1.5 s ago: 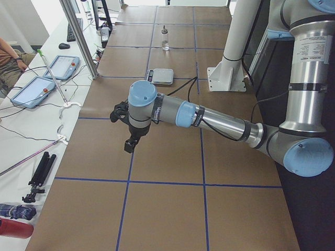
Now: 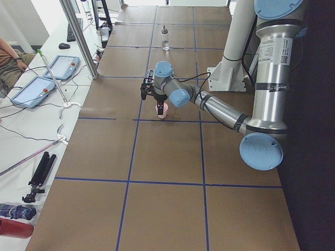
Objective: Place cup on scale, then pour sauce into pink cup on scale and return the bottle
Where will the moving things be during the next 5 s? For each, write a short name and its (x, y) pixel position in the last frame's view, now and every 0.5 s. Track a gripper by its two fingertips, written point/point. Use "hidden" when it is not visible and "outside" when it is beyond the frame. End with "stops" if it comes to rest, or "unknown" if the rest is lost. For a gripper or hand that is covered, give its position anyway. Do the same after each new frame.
pink cup: (162, 110) (162, 110) (162, 110) (162, 110) (162, 110) (162, 109) (162, 96) (161, 84) (161, 77) (161, 72) (161, 68)
robot's left gripper: (160, 115)/(160, 102) (163, 118)/(161, 105) (162, 119)/(160, 107) (164, 118)/(162, 106) (166, 119)/(164, 109) (166, 115)/(165, 112) (166, 103)/(166, 103) (163, 78)/(163, 78) (166, 69)/(166, 69) stops

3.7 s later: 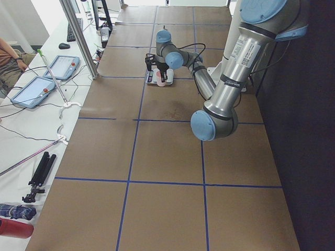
pink cup: (161, 79) (161, 75) (161, 71) stops
robot's left gripper: (164, 72)/(163, 72) (165, 69)/(165, 69) (164, 71)/(164, 70) (165, 72)/(165, 72) (165, 73)/(164, 71) (166, 74)/(162, 65) (166, 72)/(163, 63) (162, 76)/(161, 66) (157, 86)/(159, 76) (155, 91)/(158, 81) (153, 95)/(157, 85)
robot's right gripper: (169, 4)/(168, 1) (169, 4)/(168, 1) (168, 4)/(168, 1) (168, 3)/(168, 1) (168, 3)/(167, 0) (168, 2)/outside (172, 1)/outside (174, 6)/(175, 3) (176, 14)/(177, 11) (177, 20)/(178, 16) (180, 27)/(180, 22)

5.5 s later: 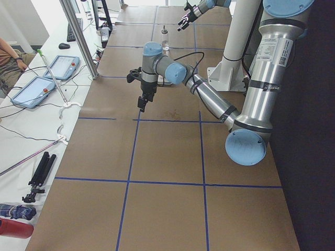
robot's left gripper: (143, 111)/(151, 102) (140, 120)/(149, 111) stops
robot's right gripper: (179, 31)/(179, 25) (177, 36)/(177, 30) (176, 42)/(176, 35) (175, 43)/(175, 37) (171, 42)/(172, 35) (168, 45)/(169, 38) (167, 46)/(168, 39) (165, 45)/(166, 38) (164, 44)/(165, 38) (162, 43)/(162, 38) (159, 38)/(159, 33)

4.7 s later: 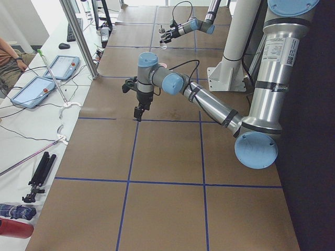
clear glass sauce bottle: (163, 38) (160, 34) (158, 30) (157, 27) (156, 28) (158, 30) (159, 34) (160, 38) (160, 40) (160, 42) (159, 44)
robot's left gripper: (139, 121)/(147, 111) (140, 121)/(148, 111) (139, 122)/(148, 112) (130, 135)/(142, 125) (120, 175)/(133, 161) (124, 185)/(135, 169) stops
robot's right gripper: (160, 42)/(161, 37) (158, 37)/(158, 32) (156, 35)/(156, 28) (155, 34)/(154, 26) (155, 35)/(153, 26) (156, 36)/(155, 28) (157, 39)/(156, 30) (158, 44)/(156, 36) (158, 46)/(156, 38) stops

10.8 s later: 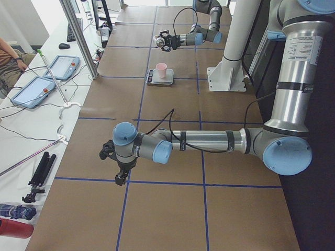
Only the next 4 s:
clear glass sauce bottle: (159, 41) (160, 39) (159, 37) (159, 34) (160, 34) (161, 35) (162, 36) (163, 37) (164, 38)
robot's left gripper: (123, 182)/(133, 166) (123, 181)/(132, 165) (121, 176)/(131, 161) (120, 172)/(130, 157) stops
robot's right gripper: (157, 47)/(156, 38) (158, 45)/(156, 37) (158, 42)/(158, 34) (156, 38)/(157, 32) (157, 39)/(159, 34) (159, 38)/(161, 35) (159, 39)/(161, 35) (161, 41)/(163, 37) (161, 41)/(163, 37)

